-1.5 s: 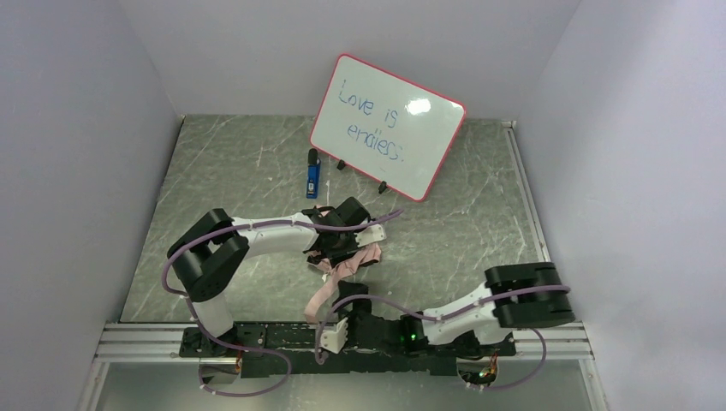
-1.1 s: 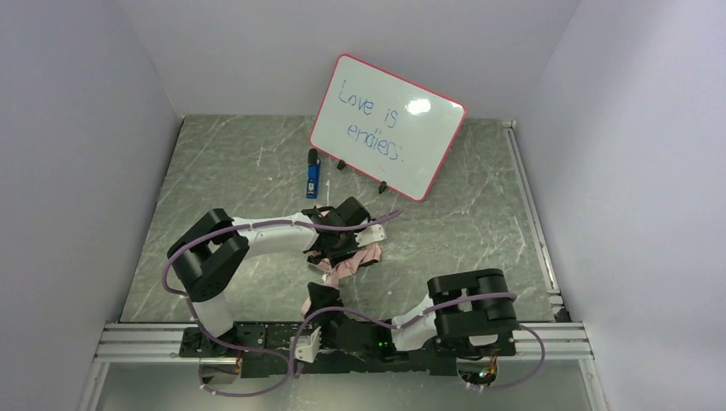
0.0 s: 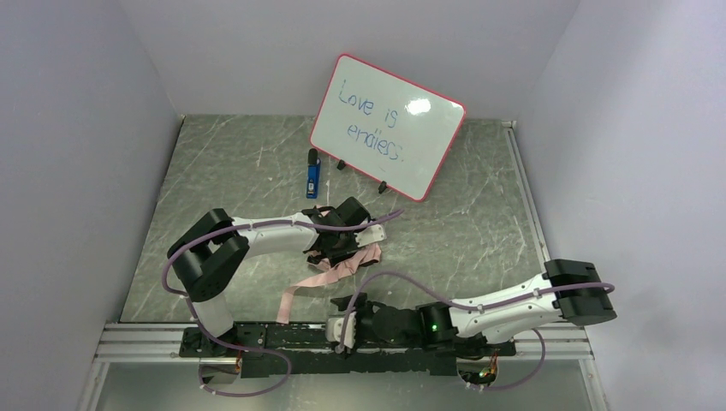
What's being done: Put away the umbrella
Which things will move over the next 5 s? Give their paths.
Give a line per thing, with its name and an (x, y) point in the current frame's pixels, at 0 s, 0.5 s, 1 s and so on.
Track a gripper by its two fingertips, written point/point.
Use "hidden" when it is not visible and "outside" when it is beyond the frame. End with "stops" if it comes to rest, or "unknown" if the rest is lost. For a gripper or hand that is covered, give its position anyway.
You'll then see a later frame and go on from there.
robot's right gripper: (329, 329)/(330, 301) (314, 315)/(311, 291) (301, 291)/(296, 272) (294, 273)/(293, 272) (303, 266)/(303, 266) (340, 275)/(340, 275) (360, 292)/(360, 292) (374, 299)/(378, 299) (383, 297)/(394, 296) (369, 287)/(384, 283) (368, 293)/(379, 289)

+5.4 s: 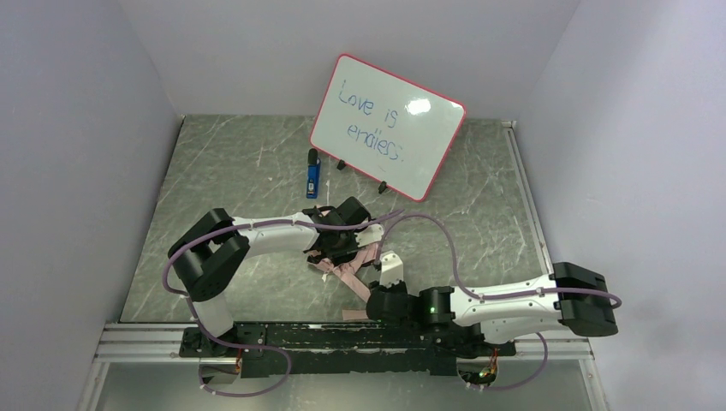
robot's right gripper: (374, 302)/(383, 298) (380, 322)/(387, 318) (372, 318)/(381, 314) (368, 321)/(368, 321) (372, 321)/(372, 321) (369, 332)/(369, 332) (369, 335)/(369, 335) (368, 336)/(368, 336) (373, 333)/(373, 333) (382, 340)/(382, 340) (388, 340)/(388, 340)

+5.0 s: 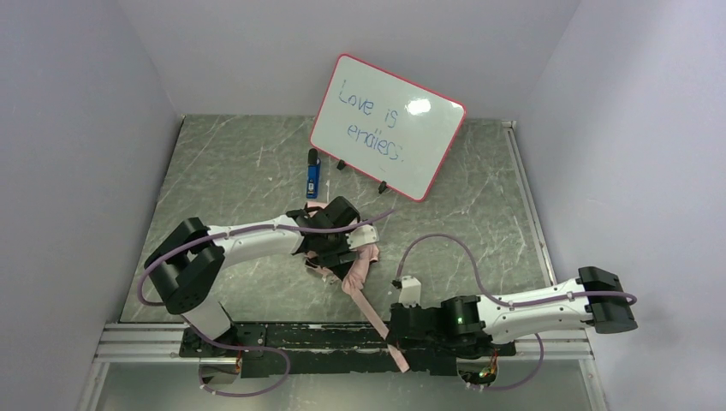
robot's left gripper: (327, 232)/(333, 257) (327, 235)/(331, 253) (326, 234)/(331, 255) (325, 231)/(331, 253) (327, 235)/(330, 245) (325, 233)/(329, 246) (326, 236)/(328, 243) (326, 236)/(328, 243) (326, 236)/(328, 243) (327, 235)/(329, 243) (332, 229)/(334, 236)
robot's right gripper: (388, 339)/(388, 339) (383, 322)/(383, 322) (373, 307)/(373, 306) (384, 304)/(384, 304) (391, 328)/(391, 328) (397, 345)/(397, 345) (390, 339)/(390, 339) (396, 341)/(396, 340) (391, 338)/(400, 333) (375, 322)/(391, 315) (386, 308)/(400, 305)

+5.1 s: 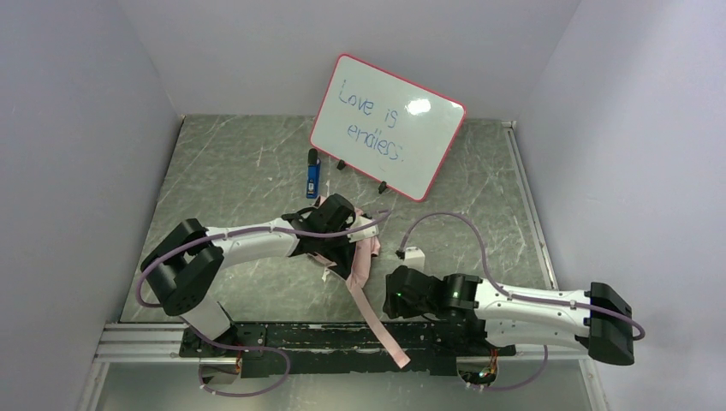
pink folding umbrella: (345, 249) (346, 247) (348, 251) (347, 261) (348, 266) (348, 267) (348, 267) (348, 269) (346, 261) stops
robot's left gripper: (332, 228)/(334, 236) (333, 227)/(335, 235) (336, 231)/(337, 239) (341, 244)/(340, 251) (345, 246)/(344, 253) (346, 247)/(344, 254) (345, 250)/(343, 256) (340, 226)/(344, 258) (296, 215)/(319, 243) (272, 190)/(305, 206) (296, 188)/(321, 211)
robot's right gripper: (385, 307)/(399, 305) (386, 280)/(401, 279) (391, 234)/(412, 234) (373, 217)/(389, 205) (365, 233)/(373, 210) (363, 257)/(368, 234) (360, 264)/(363, 249) (361, 258)/(362, 252) (359, 241)/(360, 234) (361, 239)/(362, 233) (360, 246)/(360, 240)

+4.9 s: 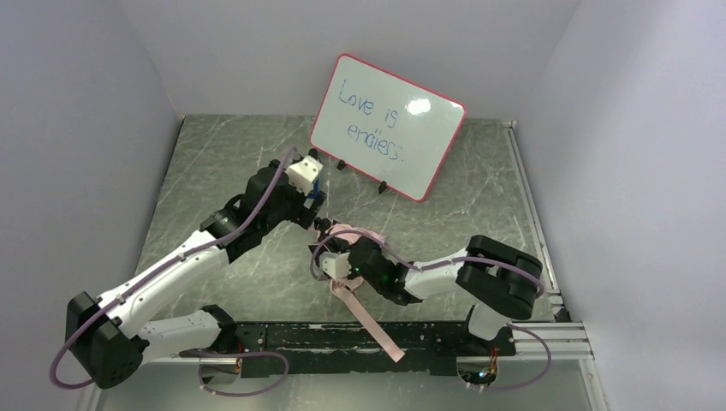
robot's left gripper: (286, 183)/(316, 204) (318, 201)/(333, 231) (332, 231)/(335, 260) (337, 240)/(339, 267) (340, 250)/(340, 267) (341, 255)/(341, 259) (343, 253)/(343, 258) (342, 252)/(342, 258) (342, 248)/(343, 254) (346, 238)/(346, 244) (347, 233)/(347, 239)
robot's right gripper: (360, 245)/(360, 239) (359, 253)/(359, 247) (358, 260)/(357, 255) (358, 261)/(357, 256) (358, 262)/(356, 257) (357, 268)/(355, 257) (354, 276)/(356, 251) (367, 273)/(384, 248) (393, 233)/(417, 223) (378, 211)/(401, 203) (370, 210)/(386, 194)

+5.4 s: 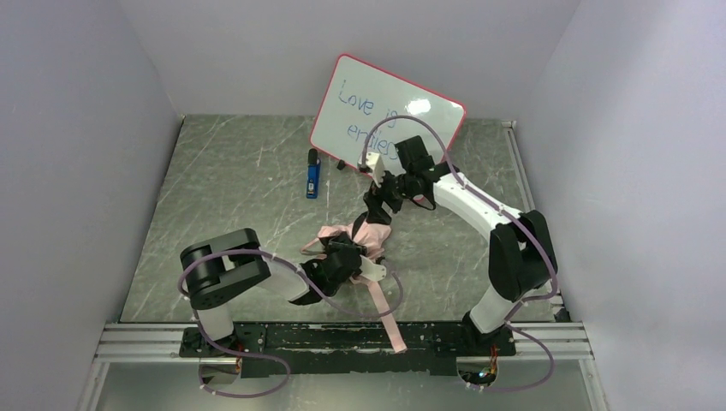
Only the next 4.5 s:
robot's left gripper: (346, 234)/(347, 239) (346, 236)/(346, 241) (346, 238)/(346, 242) (344, 231)/(344, 248) (327, 225)/(344, 253) (282, 208)/(313, 230) (286, 182)/(315, 201) (314, 184)/(333, 211) (326, 203)/(336, 232) (335, 220)/(340, 247)
robot's right gripper: (366, 221)/(374, 201) (364, 242)/(365, 219) (364, 248)/(364, 233) (362, 246)/(363, 236) (363, 245)/(364, 235) (362, 238)/(363, 226) (361, 235)/(362, 222) (360, 239)/(361, 228) (362, 244)/(361, 234) (362, 247)/(362, 237)

